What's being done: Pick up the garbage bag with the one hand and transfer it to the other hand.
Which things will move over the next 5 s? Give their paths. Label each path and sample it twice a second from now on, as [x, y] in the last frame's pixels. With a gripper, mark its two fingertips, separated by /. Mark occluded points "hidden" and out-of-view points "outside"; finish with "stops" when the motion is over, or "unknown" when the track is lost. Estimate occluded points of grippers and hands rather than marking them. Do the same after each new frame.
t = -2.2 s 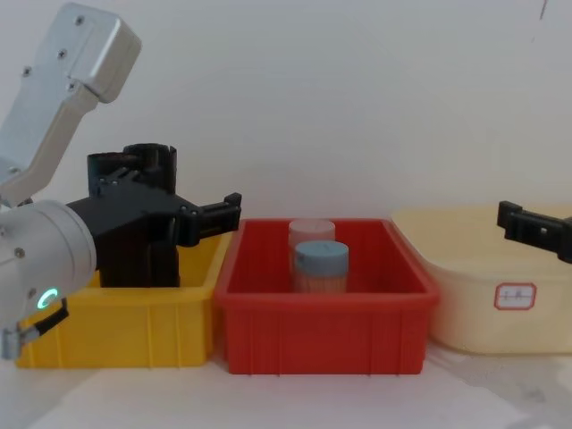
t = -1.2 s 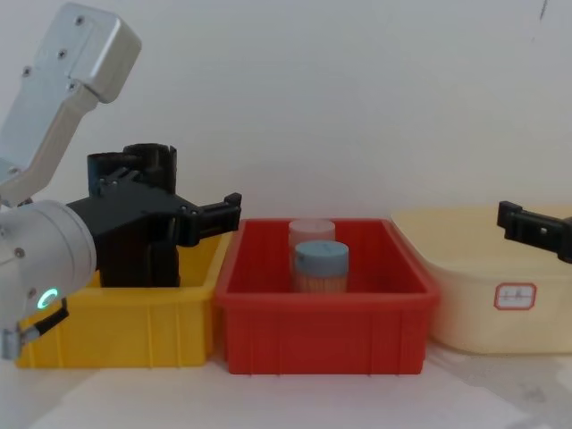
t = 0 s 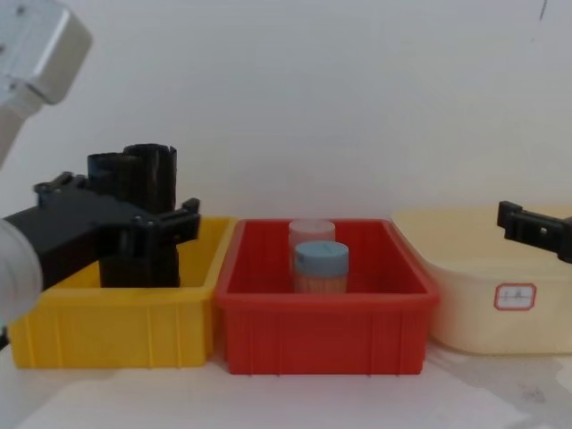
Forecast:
black garbage bag roll: [122, 238] [122, 238] [122, 238] [122, 238] [122, 238] [125, 232] [140, 203] [155, 173] [210, 132] [291, 82] [390, 72]
robot's left gripper: [114, 175]/[198, 207] [59, 181]/[149, 202] [42, 184]/[130, 193] [58, 181]/[139, 188] [85, 177]/[159, 185] [103, 168]/[171, 177] [119, 156]/[160, 163] [128, 115]/[168, 122] [185, 24]/[226, 33] outside outside

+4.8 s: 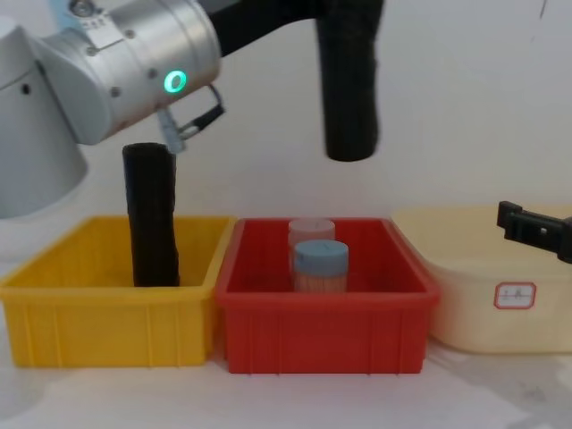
black garbage bag roll: [349, 66] [430, 81] [462, 95] [466, 99] [468, 101] [468, 101] [467, 101] [467, 101] [467, 101] [472, 98] [497, 86]
robot's right gripper: [500, 211]/outside [500, 211]/outside [499, 210]/outside [489, 190]/outside [464, 188]/[546, 153] [438, 184]/[517, 145] [419, 163]/[498, 125] [406, 162]/[484, 124] [423, 150]/[471, 127] [433, 140]/[473, 121] [450, 133]/[492, 118]

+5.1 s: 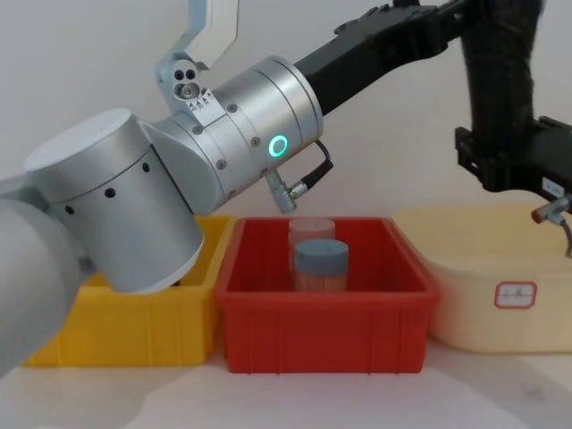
black garbage bag roll: [501, 84] [548, 96] [568, 227] [569, 240] [554, 260] [528, 292] [517, 289] stops
robot's left gripper: outside outside outside outside [303, 12]/[386, 12] [247, 21]/[331, 25] [212, 22]/[298, 27] [156, 26]/[246, 32] [129, 30]/[221, 37] [124, 36]/[216, 42] [123, 40]/[216, 45]
robot's right gripper: [459, 134]/[501, 120] [508, 153]/[550, 143] [543, 183]/outside [534, 193]/outside [496, 190]/outside [470, 135]/[548, 125] [427, 119]/[502, 105] [356, 192]/[425, 164] [310, 242]/[375, 209] [290, 252]/[354, 220] [290, 250]/[352, 222]

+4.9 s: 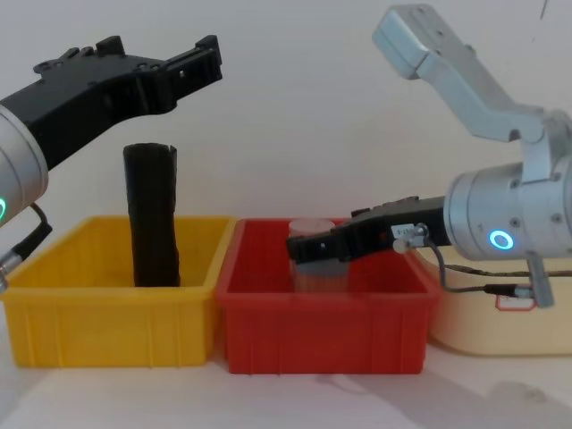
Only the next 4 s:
toothpick jar with blue lid: [321, 282] [321, 282] [322, 280] [333, 257] [370, 189] [406, 122] [452, 152] [479, 211] [485, 249]
robot's right gripper: [290, 248]/[353, 219] [288, 262]/[348, 234] [292, 272]/[344, 250] [299, 247]/[339, 233] [325, 153]/[367, 146] [380, 98]/[424, 92] [427, 134]/[471, 121] [451, 191]/[501, 170] [452, 199]/[517, 177]

